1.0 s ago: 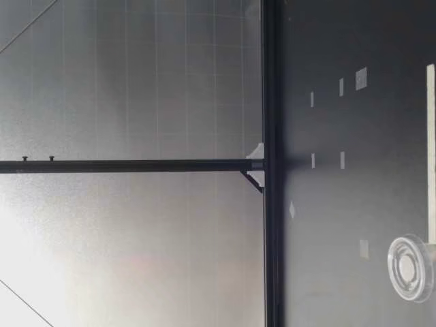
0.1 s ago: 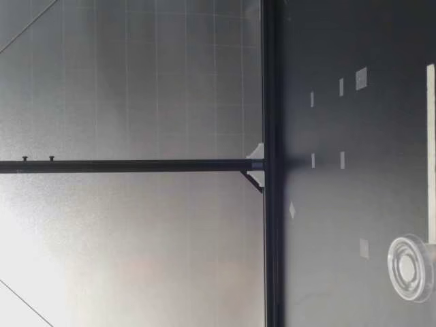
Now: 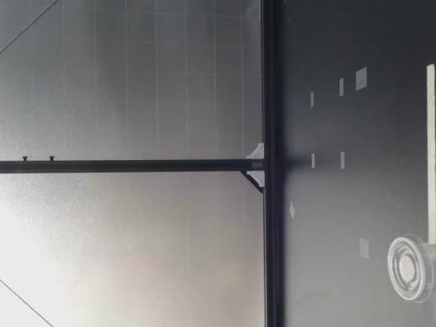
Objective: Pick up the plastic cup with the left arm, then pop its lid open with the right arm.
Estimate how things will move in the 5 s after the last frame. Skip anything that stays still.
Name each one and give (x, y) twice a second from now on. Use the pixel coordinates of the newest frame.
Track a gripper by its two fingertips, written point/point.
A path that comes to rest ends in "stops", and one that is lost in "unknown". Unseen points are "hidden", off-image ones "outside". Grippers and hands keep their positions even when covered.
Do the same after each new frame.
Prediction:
clear plastic cup with lid: (414, 268) (414, 268) (414, 268) (414, 268) (414, 268) (414, 267) (415, 267) (412, 262) (415, 256) (421, 258) (384, 254)
left gripper: outside (135, 42)/(141, 42) (275, 136)/(276, 133) (311, 175)/(308, 171) (325, 187)/(320, 182) (365, 234)/(359, 228) (389, 255)/(382, 249) (407, 244)/(401, 239) (416, 240)/(410, 234) (422, 237)/(416, 232) (363, 215)/(371, 207)
right gripper: outside outside (296, 310)/(308, 325) (340, 314)/(357, 326) (348, 312)/(370, 326) (373, 304)/(403, 320) (396, 294)/(430, 307) (399, 284)/(435, 291) (400, 270)/(435, 276) (410, 266)/(435, 274) (381, 261)/(404, 265)

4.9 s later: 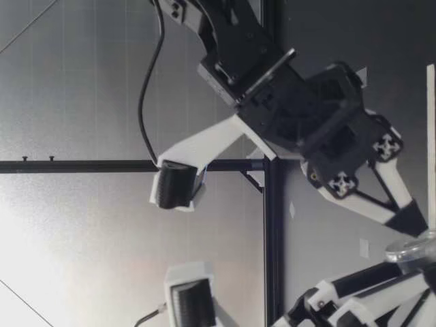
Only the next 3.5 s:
clear plastic cup with lid: (417, 255) (267, 252) (198, 244) (220, 243) (241, 242) (254, 241) (256, 241) (258, 240)
left gripper: (422, 234)/(416, 229) (174, 167)/(227, 155) (125, 194)/(197, 212) (100, 182)/(173, 201) (76, 169)/(149, 189) (62, 162)/(135, 182) (65, 162)/(138, 182) (67, 162)/(140, 182)
right gripper: (411, 262)/(435, 267) (271, 253)/(288, 253) (204, 237)/(217, 234) (228, 238)/(241, 234) (252, 238)/(264, 234) (268, 238)/(279, 234) (270, 238)/(281, 234) (271, 237)/(282, 234)

